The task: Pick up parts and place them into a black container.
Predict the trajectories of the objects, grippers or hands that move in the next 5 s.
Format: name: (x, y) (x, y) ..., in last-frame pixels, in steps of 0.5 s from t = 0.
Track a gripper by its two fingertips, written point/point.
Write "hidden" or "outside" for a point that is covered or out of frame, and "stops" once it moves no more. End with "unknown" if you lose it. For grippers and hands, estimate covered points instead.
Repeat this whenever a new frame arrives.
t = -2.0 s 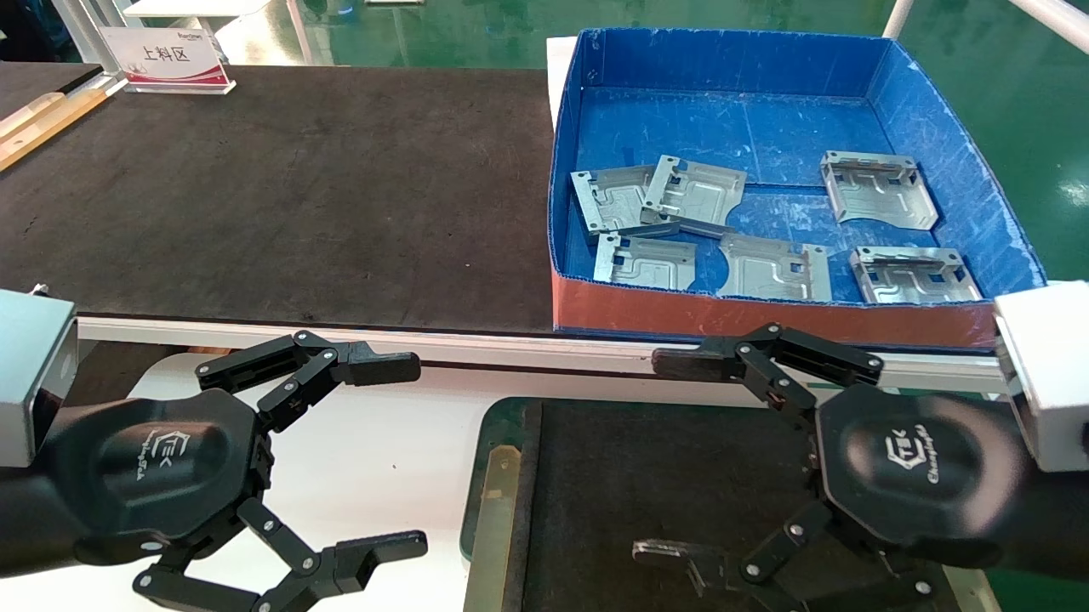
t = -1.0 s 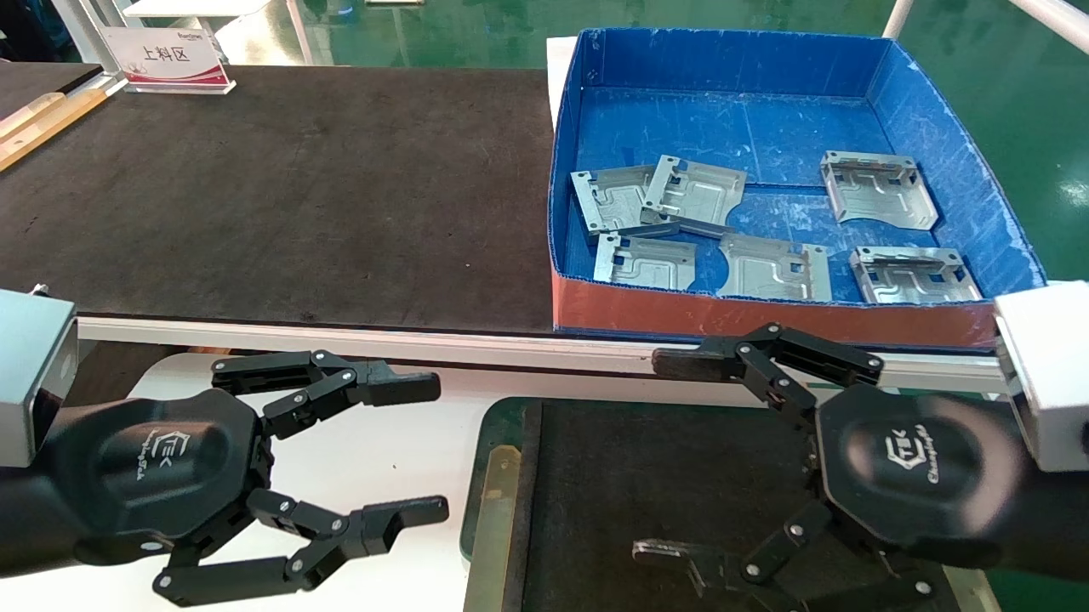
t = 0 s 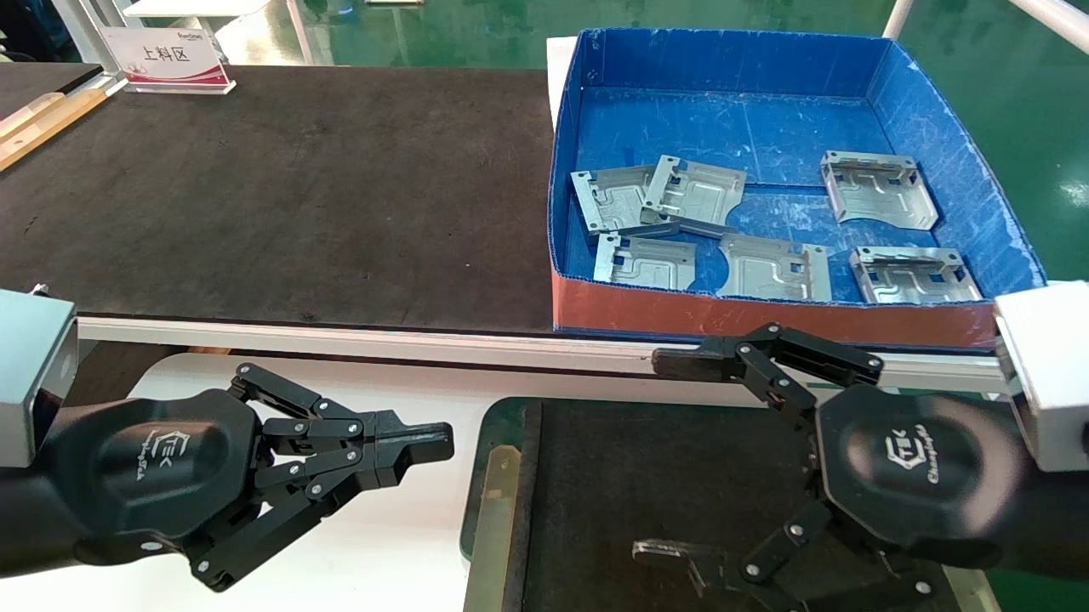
robot's left gripper: (418, 442)/(418, 431) (418, 441)/(418, 432) (417, 458)/(415, 417) (406, 491)/(403, 390) (393, 512)/(391, 376) stops
robot's right gripper: (666, 539)/(673, 392) (666, 539)/(673, 392) (668, 516)/(677, 377) (688, 308)/(721, 233) (737, 206)/(782, 159) (805, 156)/(861, 129) (804, 163)/(859, 149) (805, 180)/(861, 172) (812, 185)/(865, 180) (810, 189)/(852, 186) (815, 191)/(835, 190)

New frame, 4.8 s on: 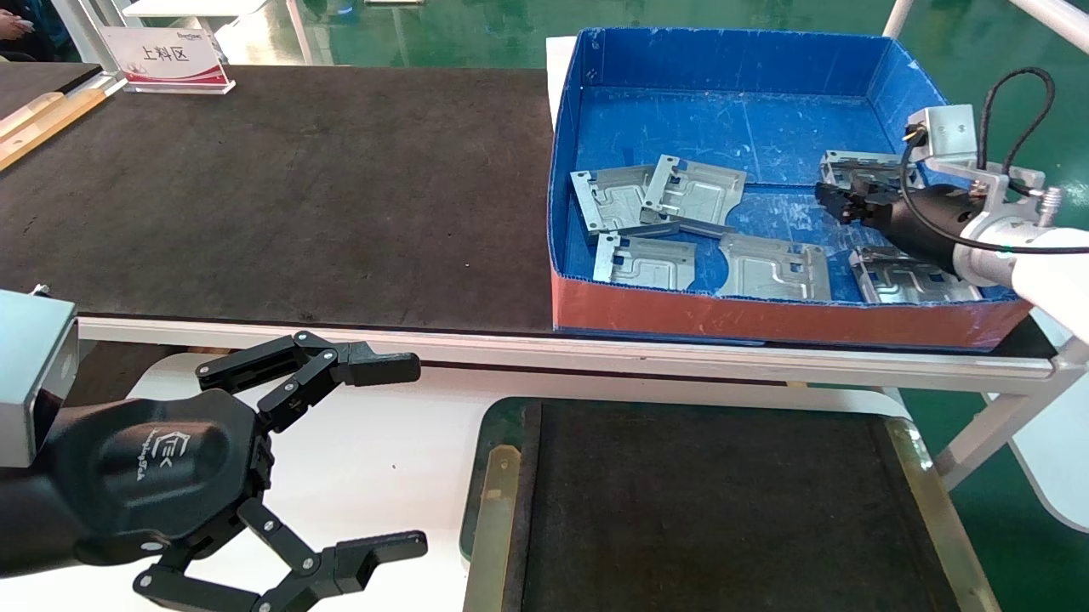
stamped metal bracket: (880, 189) (861, 182) (864, 182) (864, 162) (848, 140) (764, 109) (697, 259) (645, 471) (635, 570) (633, 525) (609, 504)
robot's right gripper: (813, 194)/(842, 192) (817, 184)/(826, 183) (819, 189)/(822, 189) (821, 197)/(823, 196) (813, 142)/(816, 141) (755, 122)/(757, 121) (711, 242)/(712, 238) (663, 492)/(663, 487) (637, 605)/(638, 599) (622, 569)/(622, 564) (601, 542)/(601, 538)

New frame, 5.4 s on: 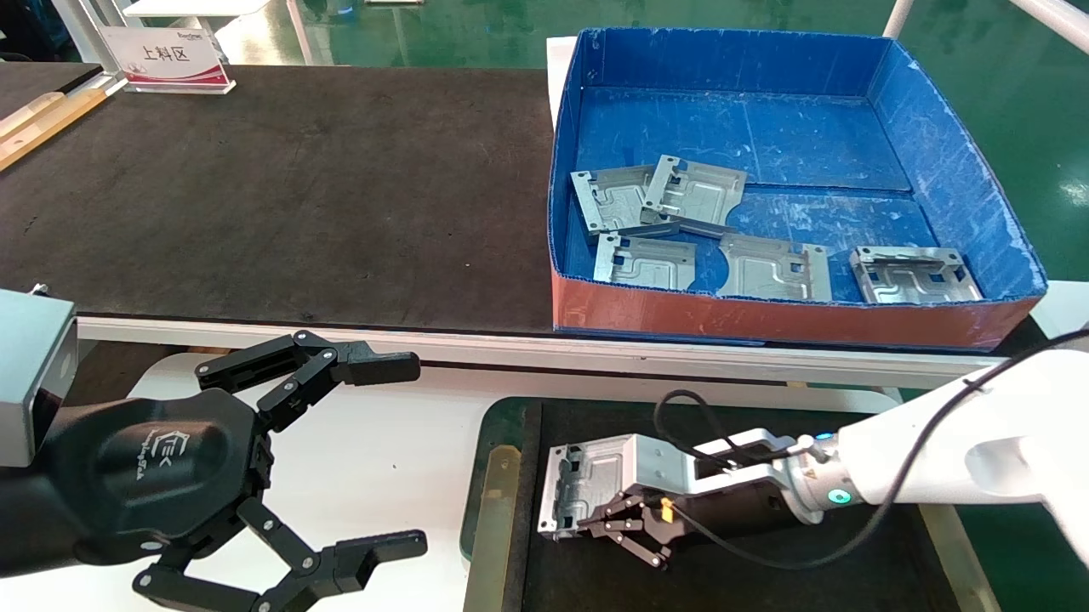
robot's right gripper: (585, 534)/(585, 530) (582, 530)/(583, 526) (593, 525)/(593, 521) (592, 510)/(592, 506) (577, 520)/(577, 517) (580, 524)/(580, 521) (582, 515)/(582, 512) (574, 513)/(575, 506) (564, 504)/(564, 472) (560, 435)/(565, 363) (584, 392)/(593, 295)

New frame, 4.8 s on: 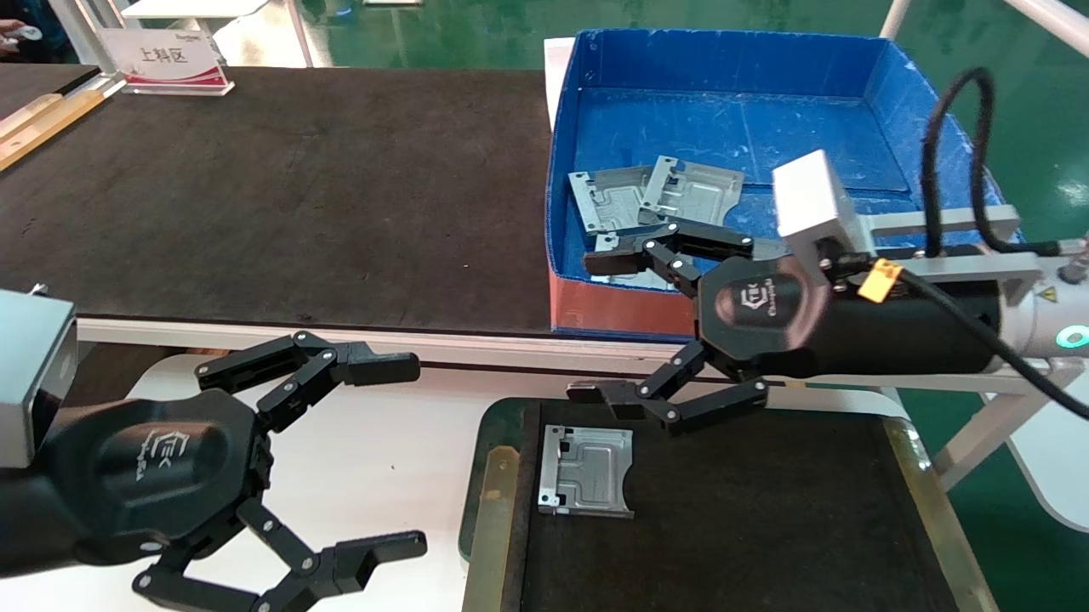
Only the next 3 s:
robot's right gripper: (577, 401)/(585, 310) (585, 401)/(594, 301) (596, 423)/(606, 317) (617, 452)/(628, 336) (644, 493)/(653, 362) (666, 540)/(673, 393) (668, 542)/(675, 394)

